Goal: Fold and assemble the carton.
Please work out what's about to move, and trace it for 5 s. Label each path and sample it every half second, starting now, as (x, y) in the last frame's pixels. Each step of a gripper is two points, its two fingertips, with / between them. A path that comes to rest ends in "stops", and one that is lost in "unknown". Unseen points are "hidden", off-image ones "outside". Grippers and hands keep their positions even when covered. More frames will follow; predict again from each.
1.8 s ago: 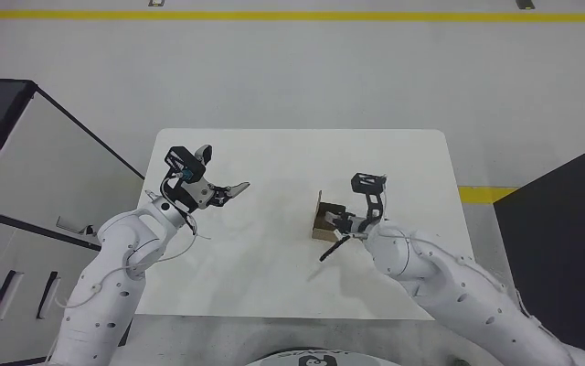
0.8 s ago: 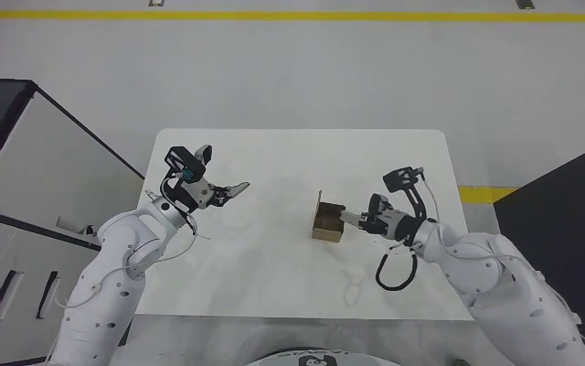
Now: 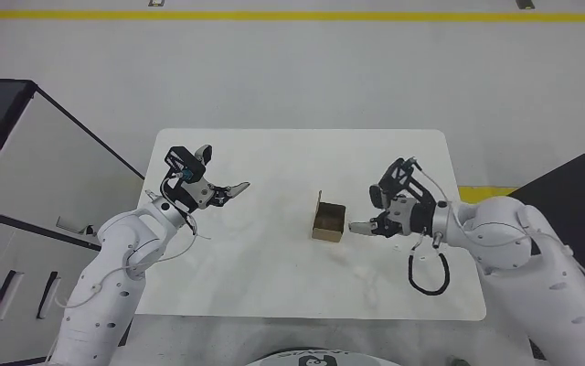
small brown cardboard carton: (328, 221) (328, 221) (328, 221) (328, 221) (328, 221) (328, 221) (324, 218) (318, 213) (312, 207) (306, 205) (309, 200)
robot's left gripper: (207, 147)/(250, 187) (207, 147)/(250, 187) (210, 150)/(252, 190) (230, 168)/(266, 211) stops
robot's right gripper: (348, 232)/(373, 193) (347, 224)/(365, 177) (346, 221)/(365, 176) (339, 215)/(358, 173) (335, 214)/(350, 179) (331, 212)/(337, 190) (329, 204)/(330, 200) (323, 195)/(323, 195) (322, 192)/(323, 192) (318, 193)/(318, 193) (324, 192)/(324, 192)

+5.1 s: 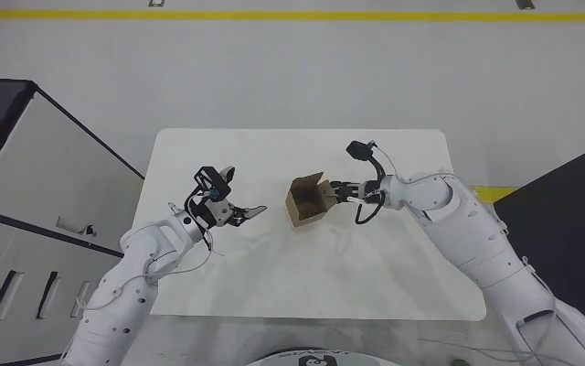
robot's left gripper: (230, 168)/(266, 211) (230, 168)/(266, 211) (230, 168)/(266, 211) (230, 168)/(266, 211) (230, 168)/(266, 211) (232, 170)/(267, 212) (255, 190)/(257, 193) (288, 201)/(289, 201) (302, 205)/(302, 205) (307, 205)/(307, 205) (310, 206)/(310, 207)
robot's right gripper: (326, 193)/(326, 193) (326, 193)/(326, 193) (330, 197)/(330, 197) (323, 200)/(335, 206) (329, 197)/(353, 208) (343, 196)/(358, 207) (350, 198)/(354, 203) (345, 202)/(345, 202) (339, 202)/(339, 202) (335, 201)/(336, 201) (331, 201)/(331, 201)

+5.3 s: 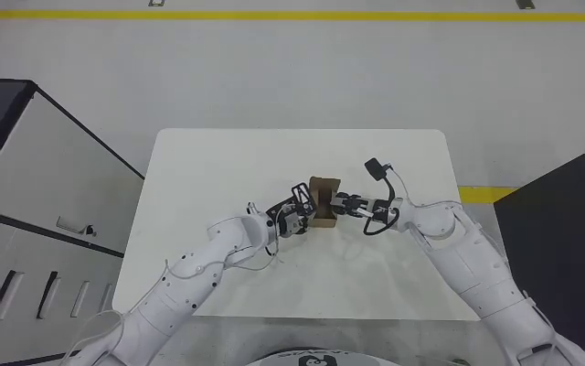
robot's left gripper: (315, 211)/(315, 211) (317, 210)/(317, 211) (317, 210)/(317, 210) (317, 210)/(317, 211) (323, 211)/(323, 211) (325, 212)/(325, 212) (326, 212)/(326, 212) stops

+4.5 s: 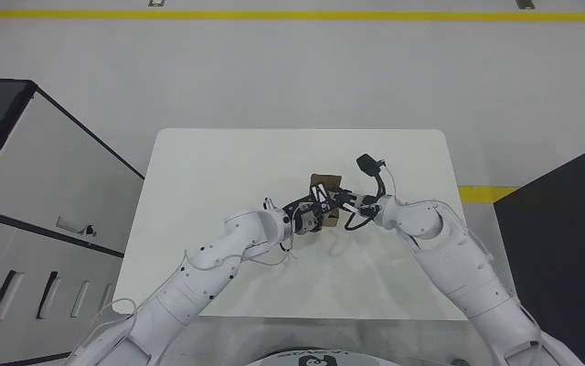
robot's left gripper: (331, 209)/(331, 209) (330, 209)/(330, 210) (328, 210)/(329, 211) (329, 210)/(329, 211) (332, 211)/(333, 211) (319, 212)/(319, 212) (312, 211)/(312, 211) (307, 196)/(320, 226) (303, 196)/(327, 243) (298, 189)/(324, 233) (284, 182)/(315, 221)
robot's right gripper: (325, 196)/(325, 196) (330, 192)/(330, 193) (349, 187)/(349, 188) (352, 188)/(352, 188) (355, 181)/(360, 189) (357, 176)/(364, 194) (359, 172)/(362, 192) (363, 167)/(364, 187) (351, 146)/(351, 168) (334, 145)/(336, 168) (334, 150)/(336, 173)

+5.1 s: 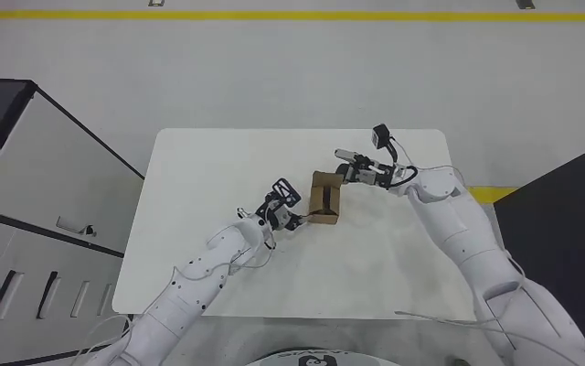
robot's left gripper: (281, 182)/(313, 219) (271, 177)/(306, 210) (267, 169)/(304, 202) (265, 171)/(301, 205) (261, 184)/(293, 219) (276, 195)/(300, 229) (302, 219)/(302, 220) (308, 215)/(308, 215) stops
robot's right gripper: (335, 151)/(337, 175) (335, 163)/(339, 186) (333, 177)/(338, 199) (337, 177)/(340, 197) (337, 181)/(345, 196) (337, 182)/(346, 195) (337, 182)/(346, 195) (337, 182)/(346, 195) (337, 183)/(351, 189) (350, 164)/(365, 178) (334, 176)/(347, 179)

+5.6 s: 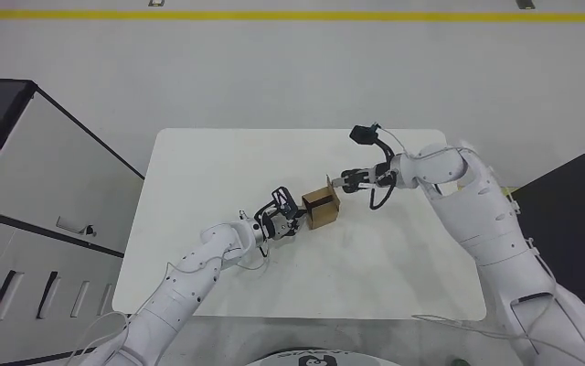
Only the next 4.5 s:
robot's right gripper: (332, 185)/(343, 184) (330, 186)/(338, 185) (330, 191)/(337, 189) (330, 192)/(331, 192) (328, 195)/(329, 195) (325, 195)/(326, 195) (320, 196)/(321, 195) stops

